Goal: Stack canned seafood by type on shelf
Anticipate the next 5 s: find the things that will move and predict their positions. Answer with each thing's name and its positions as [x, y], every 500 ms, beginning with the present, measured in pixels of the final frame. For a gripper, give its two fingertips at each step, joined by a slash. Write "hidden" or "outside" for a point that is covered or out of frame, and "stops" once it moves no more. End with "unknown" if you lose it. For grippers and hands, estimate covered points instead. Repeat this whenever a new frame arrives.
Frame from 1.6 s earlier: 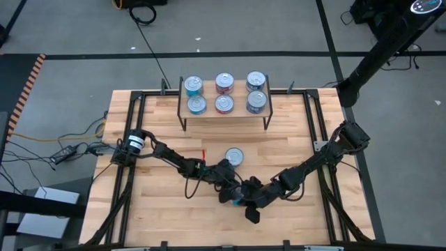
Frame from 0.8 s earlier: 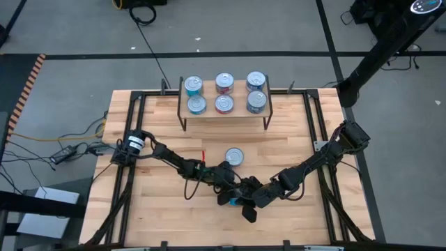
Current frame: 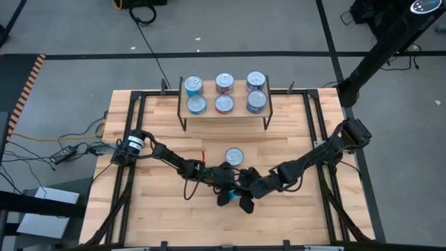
teal seafood can: [234, 195] [235, 196] [235, 196] [235, 199] [234, 201] [234, 202] [232, 203] [229, 204] [231, 202] stops
robot's left gripper: [239, 189]/[239, 189] [234, 185]/[234, 185] [221, 185]/[221, 185] [223, 197]/[224, 201] [222, 201]/[224, 209] [222, 199]/[226, 207] [222, 209]/[227, 217] [220, 210]/[225, 218] [222, 204]/[227, 212] [223, 194]/[232, 208] [228, 191]/[235, 205]
robot's right gripper: [233, 193]/[233, 192] [233, 193]/[233, 193] [233, 194]/[233, 194] [231, 195]/[231, 195] [242, 197]/[242, 197] [258, 210]/[258, 210] [242, 219]/[241, 218] [230, 213]/[230, 212] [230, 216]/[230, 215] [232, 219]/[232, 218] [232, 218]/[232, 218]

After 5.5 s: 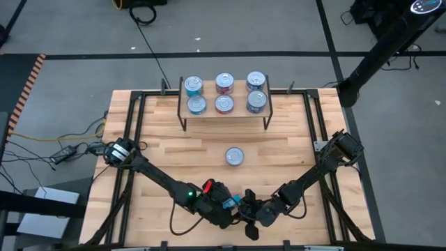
teal seafood can: [231, 202] [230, 202] [229, 202] [211, 175] [194, 148] [187, 113] [192, 99] [195, 105] stops
robot's left gripper: [228, 194]/[234, 207] [227, 201]/[230, 207] [226, 201]/[229, 207] [210, 184]/[213, 190] [192, 154]/[196, 160] [184, 110]/[188, 117] [187, 92]/[189, 99] [189, 106]/[191, 112] [194, 106]/[195, 112] stops
robot's right gripper: [232, 218]/[232, 218] [233, 219]/[233, 219] [234, 220]/[234, 219] [244, 213]/[244, 212] [245, 188]/[245, 188] [240, 169]/[240, 169] [239, 159]/[239, 159] stops

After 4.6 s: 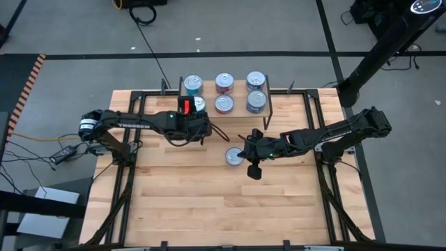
robot's left gripper: [194, 107]/[196, 116] [192, 103]/[194, 111] [195, 105]/[197, 113] [195, 103]/[197, 112] [193, 99]/[196, 107] [197, 107]/[199, 112] [219, 124]/[219, 124] [219, 149]/[219, 149] [215, 155]/[215, 155] [219, 163]/[219, 163] [218, 159]/[218, 159]
robot's right gripper: [238, 156]/[238, 155] [238, 156]/[238, 156] [238, 156]/[238, 156] [238, 156]/[238, 156] [238, 156]/[238, 156] [238, 156]/[238, 156] [241, 158]/[241, 158] [246, 158]/[246, 158] [248, 159]/[248, 159] [246, 160]/[246, 160] [240, 168]/[240, 167]

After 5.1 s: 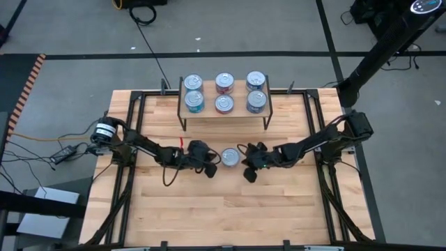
pink seafood can: [230, 158] [230, 158] [230, 159] [226, 162] [225, 167] [226, 169] stops
robot's left gripper: [216, 155]/[216, 155] [218, 153]/[218, 153] [219, 153]/[219, 153] [220, 153]/[220, 153] [220, 157]/[220, 158] [219, 160]/[219, 160] [226, 162]/[226, 162] stops
robot's right gripper: [241, 163]/[242, 163] [237, 159]/[237, 159] [236, 154]/[237, 154] [234, 161]/[234, 161] [233, 166]/[233, 166] [235, 177]/[235, 177] [240, 180]/[240, 180] [239, 183]/[239, 183] [231, 183]/[231, 183] [228, 177]/[228, 176] [228, 173]/[228, 173]

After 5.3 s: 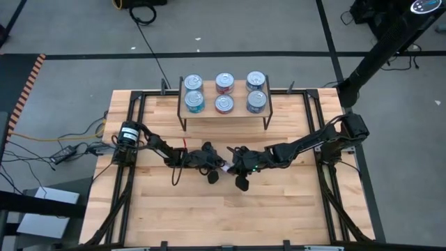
robot's left gripper: [226, 164]/[226, 165] [226, 165]/[226, 165] [226, 165]/[226, 165] [226, 165]/[226, 165] [226, 164]/[226, 164] [226, 164]/[226, 165] [219, 171]/[219, 171] [213, 171]/[213, 171] [214, 177]/[214, 177] stops
robot's right gripper: [227, 170]/[227, 170] [228, 170]/[228, 170] [229, 160]/[229, 160] [229, 163]/[229, 163] [231, 169]/[232, 169] [229, 165]/[230, 163] [237, 169]/[239, 161] [236, 165]/[240, 155] [236, 174]/[241, 162] [231, 179]/[237, 164] [230, 177]/[236, 164]

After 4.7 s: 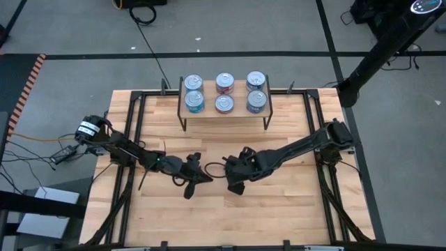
pink seafood can: hidden hidden [231, 153] [226, 120] [222, 100] [223, 101] [223, 103] [224, 103] [224, 100] stops
robot's right gripper: [231, 178]/[237, 163] [231, 174]/[235, 165] [233, 159]/[234, 152] [229, 117]/[231, 110] [225, 107]/[225, 101] [227, 107]/[227, 99] [226, 111]/[227, 102] [227, 115]/[230, 104] [225, 109]/[229, 99] [224, 109]/[227, 100] [219, 106]/[219, 104]

